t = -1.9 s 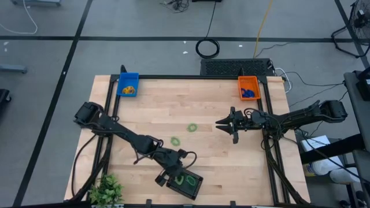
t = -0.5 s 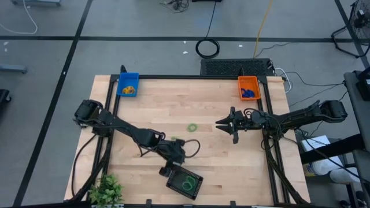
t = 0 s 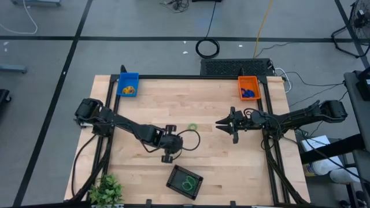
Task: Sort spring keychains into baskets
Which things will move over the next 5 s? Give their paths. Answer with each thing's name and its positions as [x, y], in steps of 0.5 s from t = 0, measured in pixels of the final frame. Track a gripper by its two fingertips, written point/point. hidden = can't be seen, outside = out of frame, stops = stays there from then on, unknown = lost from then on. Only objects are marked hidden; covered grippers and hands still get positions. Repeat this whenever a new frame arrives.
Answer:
green spring keychain: hidden hidden [175, 141] [179, 140] [181, 138] [182, 138] hidden hidden [180, 146] [182, 153] [181, 166]
robot's left gripper: [178, 143]/[177, 148] [175, 140]/[175, 145] [174, 141]/[174, 145] [176, 139]/[176, 143] [176, 141]/[176, 142] [177, 141]/[177, 141] [179, 143]/[179, 143] [179, 146]/[179, 146] [181, 147]/[181, 148] [183, 153]/[183, 153] [180, 169]/[180, 169]

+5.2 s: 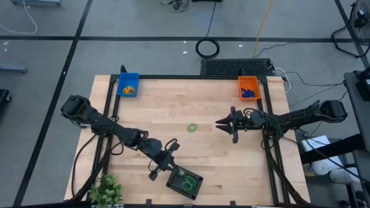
green spring keychain: [180, 172] [181, 175] [181, 179] [182, 183] [181, 182] [178, 180] stops
robot's left gripper: [179, 173]/[179, 173] [177, 176]/[177, 176] [182, 178]/[181, 179] [181, 182]/[180, 183] [182, 181]/[180, 183] [185, 176]/[183, 178] [194, 129]/[195, 131] [193, 126]/[195, 131] [190, 126]/[192, 132] [190, 129]/[190, 129] [190, 130]/[190, 130]

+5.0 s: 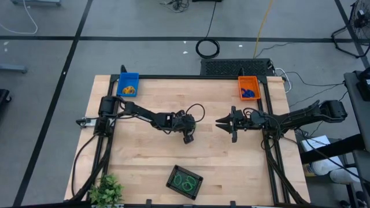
robot's left gripper: [190, 130]/[190, 130] [190, 130]/[190, 130] [190, 130]/[190, 130] [190, 131]/[190, 131] [190, 131]/[190, 131] [190, 131]/[190, 131] [190, 131]/[190, 131] [190, 131]/[190, 131] [190, 131]/[190, 131] [188, 136]/[188, 136] [184, 156]/[183, 157]

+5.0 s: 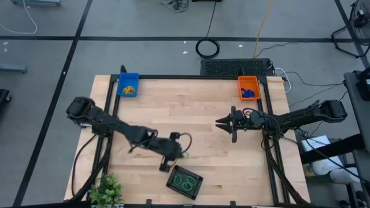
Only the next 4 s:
green spring keychain: [184, 155] [179, 175] [180, 178] stops
robot's left gripper: [184, 156]/[183, 157] [177, 178]/[177, 179] [179, 181]/[178, 182] [183, 179]/[182, 181] [183, 177]/[180, 183] [169, 164]/[165, 170] [158, 132]/[156, 139] [143, 127]/[141, 134] [144, 127]/[142, 134]
robot's right gripper: [215, 125]/[215, 122] [215, 125]/[215, 122] [215, 125]/[215, 122] [215, 125]/[215, 122] [215, 125]/[215, 122] [215, 124]/[215, 121] [216, 119]/[217, 116] [231, 126]/[230, 122] [236, 133]/[234, 130]

